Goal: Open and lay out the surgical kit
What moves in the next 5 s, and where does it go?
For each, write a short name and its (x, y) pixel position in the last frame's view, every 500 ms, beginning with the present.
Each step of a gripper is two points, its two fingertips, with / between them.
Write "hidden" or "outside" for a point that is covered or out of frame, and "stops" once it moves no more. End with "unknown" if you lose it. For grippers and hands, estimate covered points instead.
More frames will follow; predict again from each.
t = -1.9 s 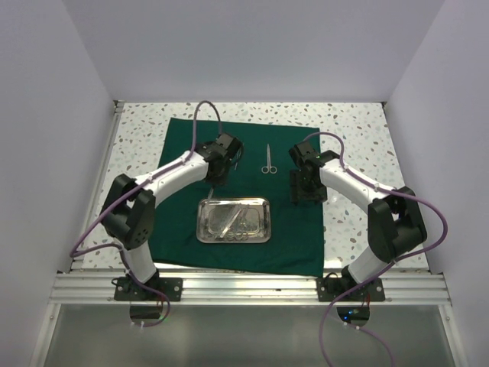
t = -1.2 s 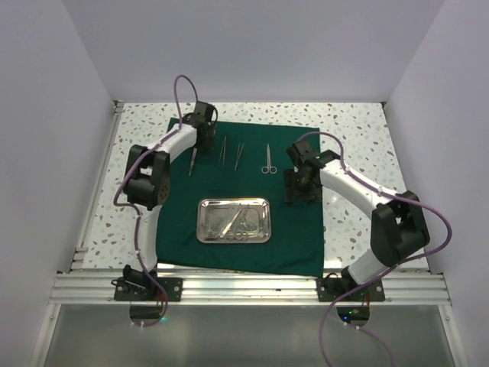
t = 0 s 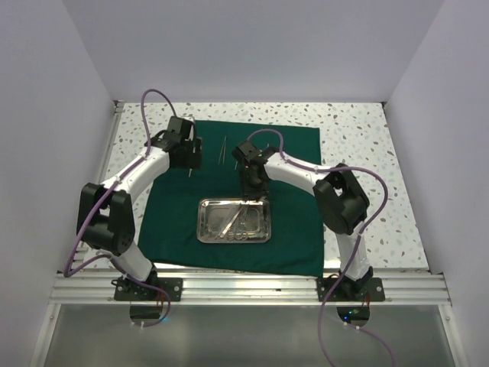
ring-handled steel forceps: (241, 223) (241, 223) (250, 222) (244, 215) (267, 170) (279, 160) stops
steel tweezers: (230, 222) (230, 222) (230, 221) (228, 222) (228, 222) (228, 222) (228, 222) (228, 222) (228, 223) (228, 224) (222, 215)
robot's left gripper: (175, 164)/(195, 165) (176, 169)/(196, 170) (176, 170)/(196, 171) (176, 169)/(196, 170) (176, 167)/(196, 168) (190, 171)/(210, 174) (224, 204)/(237, 210) (225, 212)/(235, 218) (230, 214)/(236, 217) (234, 215)/(234, 215) (228, 201)/(228, 201)
robot's right gripper: (247, 201)/(256, 201) (248, 204)/(253, 204) (250, 205)/(250, 205) (244, 193)/(244, 193) (269, 150)/(269, 150) (274, 137)/(289, 139) (283, 147)/(307, 150) (298, 166)/(324, 170) (298, 168)/(324, 172) (299, 174)/(325, 177) (300, 172)/(326, 176)

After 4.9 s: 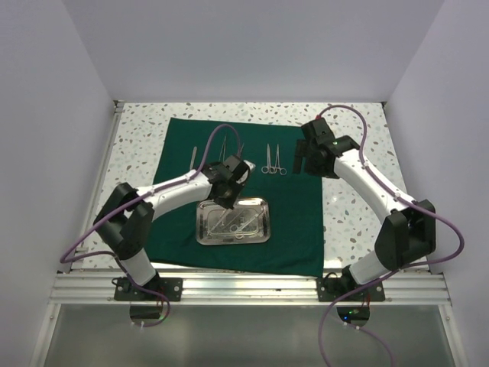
steel tray: (233, 221) (233, 221) (233, 221) (233, 221) (233, 221) (233, 221) (233, 221) (233, 221) (235, 221) (242, 221) (243, 221)
steel tweezers: (222, 220) (221, 178) (235, 150) (232, 154) (235, 153) stops
small steel scissors: (245, 225) (245, 225) (245, 225) (245, 225) (245, 225) (245, 225) (245, 225) (245, 225) (246, 225) (254, 223) (256, 223)
robot's left gripper: (228, 205)/(228, 205) (224, 167)/(224, 167) (237, 137)/(237, 137) (232, 145)/(232, 145) (218, 145)/(231, 147) (217, 199)/(226, 203) (210, 217)/(219, 221) (208, 227)/(215, 230) (210, 230)/(214, 231) (222, 238)/(223, 238) (240, 238)/(240, 238)
robot's right gripper: (300, 172)/(326, 176) (298, 173)/(324, 177) (302, 180)/(327, 185) (304, 184)/(330, 189) (303, 183)/(328, 188) (301, 181)/(326, 186) (301, 187)/(326, 191) stops

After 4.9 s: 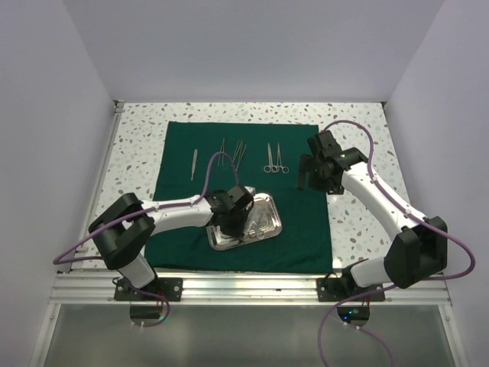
robot's left gripper: (240, 239)/(240, 239) (222, 236)/(222, 236) (213, 216)/(213, 216) (194, 169)/(194, 169) (186, 166)/(195, 167) (223, 206)/(228, 208) (240, 226)/(245, 228) (246, 235)/(251, 237) (242, 233)/(247, 235) (244, 226)/(248, 228) (241, 230)/(245, 232)

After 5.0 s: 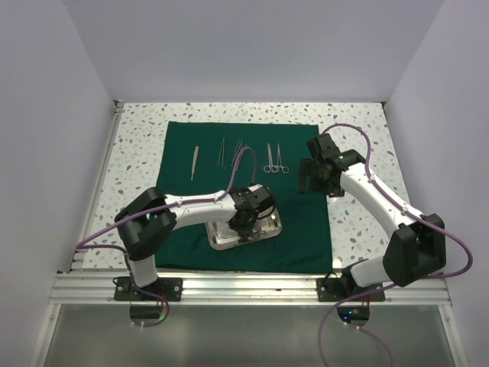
steel scalpel handle: (241, 235) (241, 235) (241, 235) (241, 235) (240, 235) (240, 231) (230, 205) (205, 178) (189, 161) hidden (191, 157)
robot's left gripper: (241, 230)/(245, 232) (246, 234)/(249, 235) (246, 236)/(249, 237) (245, 235)/(247, 235) (246, 234)/(246, 234) (224, 230)/(224, 230) (209, 185)/(209, 185) (190, 160)/(190, 160) (186, 156)/(196, 157) (249, 193)/(256, 196) (260, 199)/(266, 201)

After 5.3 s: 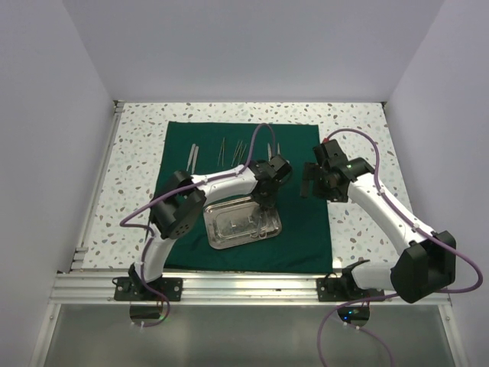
small steel scissors: (260, 223) (260, 223) (258, 221) (259, 211) (262, 182) (257, 169) stops
robot's left gripper: (263, 202)/(269, 204) (262, 200)/(265, 201) (266, 201)/(266, 201) (273, 184)/(273, 184) (266, 153)/(266, 153) (270, 132)/(270, 132) (252, 149)/(259, 151) (255, 171)/(261, 173) (254, 170)/(260, 172) (258, 167)/(261, 168) (259, 167)/(259, 167)

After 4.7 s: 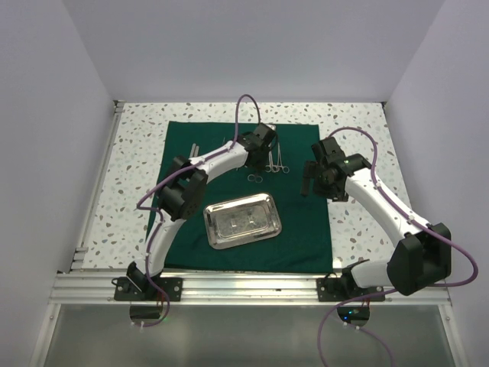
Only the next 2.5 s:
robot's left gripper: (259, 168)/(259, 168) (262, 166)/(262, 166) (275, 160)/(276, 160) (246, 144)/(268, 147) (178, 182)/(206, 184) unknown
robot's right gripper: (306, 195)/(331, 200) (306, 195)/(331, 200) (306, 196)/(332, 200) (301, 178)/(328, 180) (285, 172)/(309, 174) unknown

